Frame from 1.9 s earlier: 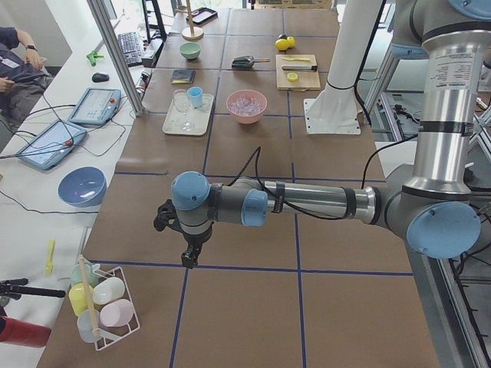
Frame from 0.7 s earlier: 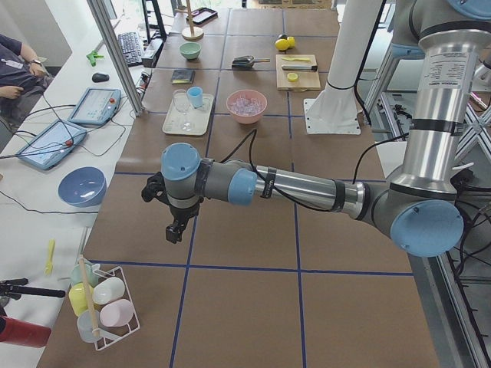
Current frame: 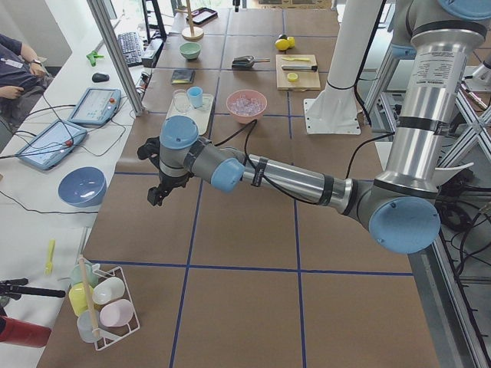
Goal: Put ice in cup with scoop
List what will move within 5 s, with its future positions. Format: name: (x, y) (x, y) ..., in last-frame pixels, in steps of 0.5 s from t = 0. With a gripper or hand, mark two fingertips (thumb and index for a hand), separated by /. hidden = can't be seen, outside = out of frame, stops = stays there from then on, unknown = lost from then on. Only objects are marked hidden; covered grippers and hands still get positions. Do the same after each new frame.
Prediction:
robot's left gripper: (160, 202)/(182, 186) (185, 165)/(207, 158) (215, 144)/(234, 142) (226, 132)/(244, 134) (226, 130)/(244, 132) (226, 130)/(244, 132) (226, 130)/(244, 132) (226, 130)/(244, 132) (226, 130)/(244, 132) (226, 130)/(244, 132) (230, 130)/(248, 132)
robot's right gripper: (239, 15)/(236, 9) (238, 21)/(235, 15) (237, 23)/(235, 17) (239, 28)/(237, 23) (248, 39)/(246, 33) (261, 59)/(260, 52) (266, 64)/(266, 57) (266, 67)/(266, 61) (267, 67)/(267, 64) (266, 64)/(266, 62) (263, 60)/(262, 58)

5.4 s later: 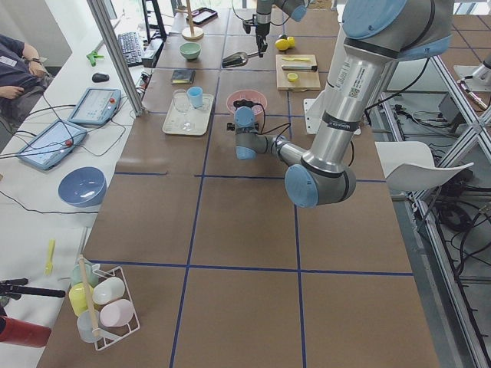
metal scoop: (238, 59) (244, 64) (250, 68) (254, 72) (257, 76) (259, 79) (258, 83) (256, 89) (254, 93) (251, 93) (248, 94)
robot's right gripper: (262, 59)/(261, 57) (264, 60)/(262, 58) (273, 61)/(271, 59) (281, 59)/(278, 57) (280, 61)/(277, 59) (280, 61)/(277, 59) (279, 67)/(276, 65) (277, 75)/(274, 73) (273, 82)/(269, 80) (270, 86)/(267, 84) (267, 90)/(264, 88)

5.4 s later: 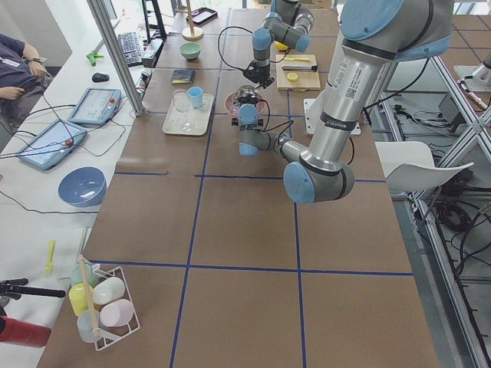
metal scoop: (246, 94) (234, 84) (222, 74) (212, 66) (208, 67) stops
robot's right gripper: (265, 89)/(262, 87) (261, 77)/(258, 75) (253, 66)/(251, 64) (237, 65)/(235, 62) (231, 63)/(228, 60) (228, 55)/(225, 52) (226, 48)/(223, 46) (225, 44)/(222, 41) stops

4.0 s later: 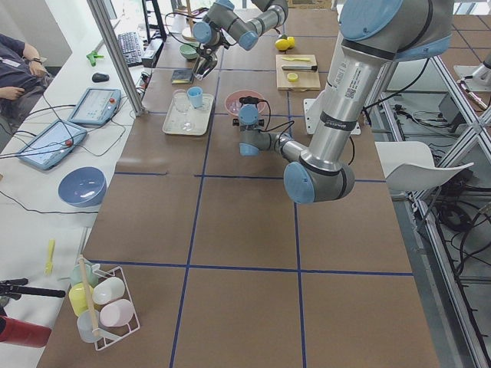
metal scoop: (205, 65) (205, 65) (205, 65) (206, 60) (209, 48) (215, 39) (225, 39) (236, 40) (243, 45) (248, 50) (249, 54)
robot's right gripper: (226, 44)/(223, 41) (226, 44)/(223, 41) (226, 43)/(223, 41) (226, 42)/(223, 39) (230, 38)/(227, 36) (240, 36)/(238, 33) (252, 38)/(251, 35) (262, 44)/(262, 42) (267, 50)/(267, 48) (272, 56)/(273, 54) (272, 63)/(272, 61)

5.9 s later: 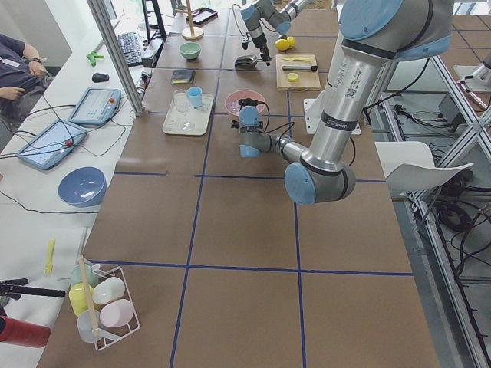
hand on the left: (23, 90)/(21, 94) (21, 91)/(22, 96) (20, 92)/(23, 98) (17, 90)/(22, 97) (15, 87)/(20, 94) (13, 84)/(18, 93) (13, 84)/(17, 92) (15, 85)/(18, 92) (19, 88)/(19, 93) (17, 86)/(18, 92) (14, 84)/(16, 91)
robot's left gripper: (238, 126)/(255, 127) (236, 127)/(254, 128) (228, 136)/(245, 136) (212, 146)/(230, 145) (202, 144)/(221, 142) (188, 136)/(208, 135) (164, 154)/(186, 155) (145, 192)/(168, 181) (163, 229)/(176, 205) (182, 246)/(189, 219) (192, 257)/(198, 230)
robot's right gripper: (270, 67)/(270, 63) (252, 60)/(252, 51) (238, 36)/(238, 28) (246, 16)/(244, 9) (251, 10)/(250, 4) stops

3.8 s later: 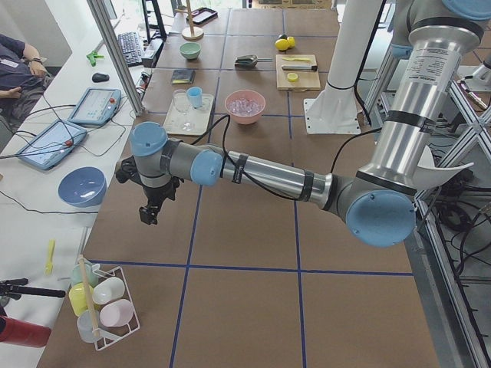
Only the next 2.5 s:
robot's left gripper: (154, 220)/(171, 199) (179, 243)/(187, 217) (190, 253)/(196, 226) (198, 262)/(204, 235) stops

